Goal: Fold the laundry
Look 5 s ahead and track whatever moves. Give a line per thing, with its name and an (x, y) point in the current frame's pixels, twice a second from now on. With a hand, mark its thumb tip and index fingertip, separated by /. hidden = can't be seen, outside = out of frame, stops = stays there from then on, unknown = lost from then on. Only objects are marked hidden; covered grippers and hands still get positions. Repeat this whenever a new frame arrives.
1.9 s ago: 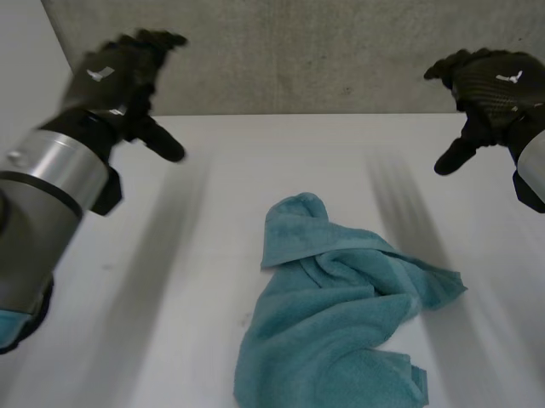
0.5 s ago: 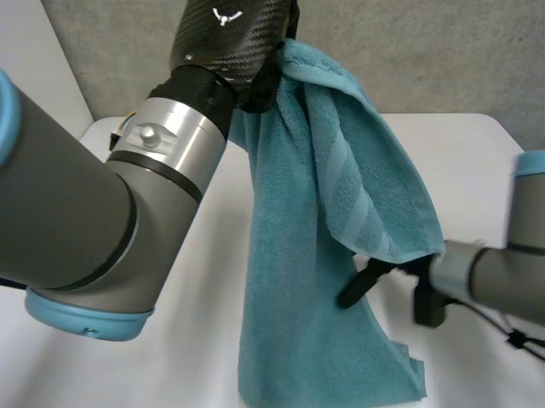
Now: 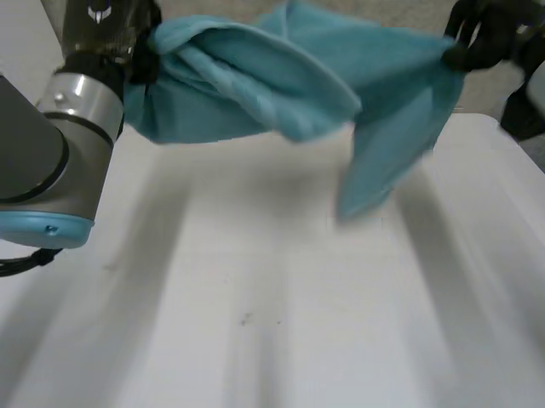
teal towel: (302, 89) (274, 223) (272, 223) (272, 223) (272, 223) (277, 219) (282, 231) (278, 96) (288, 155) (287, 203) (276, 206)
left robot hand: (150, 73)/(158, 36) (181, 224)/(186, 178) (282, 281)/(316, 199) (283, 292)/(310, 226) (283, 303)/(304, 253) (263, 248)/(281, 197) (166, 229)/(179, 198) (88, 61)/(99, 53) (118, 157)/(129, 143) (161, 254)/(182, 199) (161, 260)/(185, 187)
right robot hand: (448, 59)/(450, 36) (361, 249)/(348, 228) (366, 253)/(353, 231) (366, 255)/(353, 233) (366, 257)/(353, 235) (385, 246)/(374, 225) (411, 259)/(394, 237) (465, 85)/(456, 64) (434, 181)/(421, 155) (404, 222)/(388, 191) (401, 209)/(385, 170)

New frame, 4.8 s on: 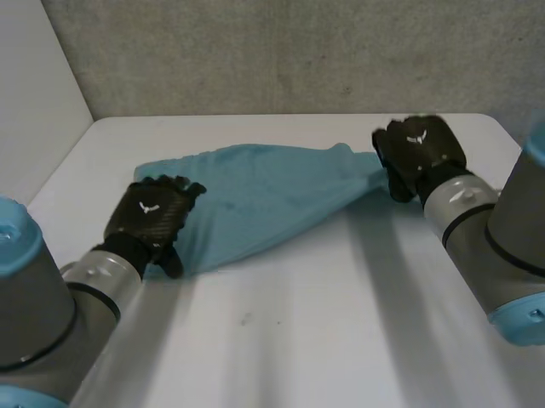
teal towel: (281, 200) (271, 213) (261, 227) (250, 241) (250, 241) (250, 242) (264, 236) (280, 178) (281, 115) (270, 150) (274, 176)
left robot hand: (175, 272)/(203, 190) (144, 247)/(165, 184) (114, 223)/(127, 179) (83, 198)/(89, 174) (83, 203)/(91, 178) (83, 205)/(90, 179) (99, 222)/(108, 196) (106, 164)/(118, 133) (106, 98)/(117, 65) (111, 173)/(122, 146) (99, 212)/(110, 180)
right robot hand: (398, 196)/(382, 162) (405, 223)/(387, 178) (412, 250)/(393, 193) (419, 276)/(398, 208) (367, 268)/(343, 219) (335, 275)/(315, 242) (410, 270)/(384, 238) (483, 159)/(459, 139) (481, 70)/(469, 58) (457, 185)/(447, 157) (476, 211)/(467, 186)

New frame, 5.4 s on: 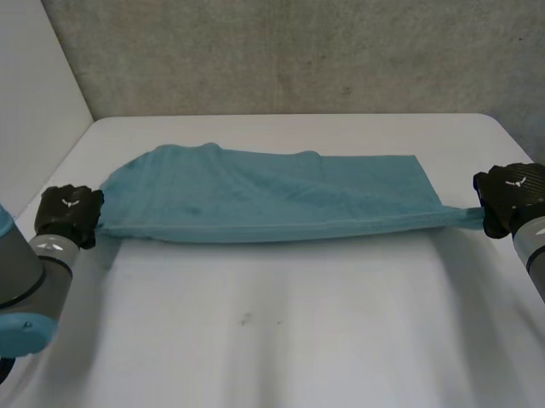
teal towel: (277, 196) (285, 205) (294, 215) (299, 223) (300, 225) (302, 226) (303, 227) (303, 227) (337, 232) (337, 233) (291, 235)
left robot hand: (89, 242)/(100, 208) (106, 221)/(117, 189) (122, 200)/(134, 170) (133, 200)/(149, 161) (136, 212)/(153, 158) (138, 225)/(157, 156) (140, 233)/(159, 155) (141, 234)/(160, 157) (141, 235)/(160, 158) (137, 229)/(155, 149) (128, 217)/(144, 136)
right robot hand: (491, 232)/(484, 208) (479, 218)/(469, 193) (466, 204)/(455, 177) (464, 205)/(452, 175) (486, 226)/(474, 201) (508, 247)/(496, 227) (517, 261)/(506, 244) (506, 267)/(499, 246) outside (393, 143)/(382, 119) (275, 216)/(248, 178)

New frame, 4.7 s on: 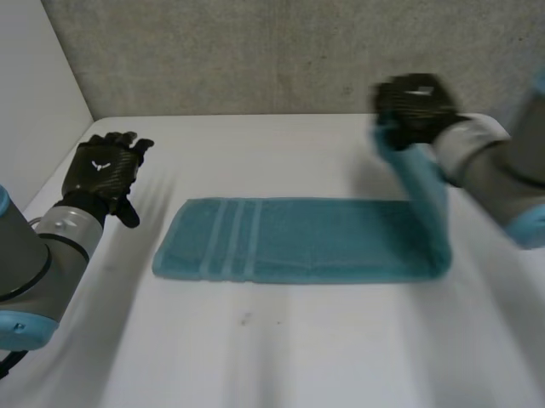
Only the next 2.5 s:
teal towel: (319, 231) (272, 238) (275, 238) (277, 239) (260, 234) (258, 247)
left robot hand: (134, 224)/(152, 143) (123, 213)/(139, 132) (158, 234)/(177, 160) (192, 255)/(215, 188) (164, 224)/(190, 140) (210, 208)/(227, 124)
right robot hand: (393, 143)/(382, 119) (196, 265)/(158, 218) (286, 266)/(263, 228) (376, 267)/(367, 239) (266, 238)/(232, 197) (284, 206)/(261, 122)

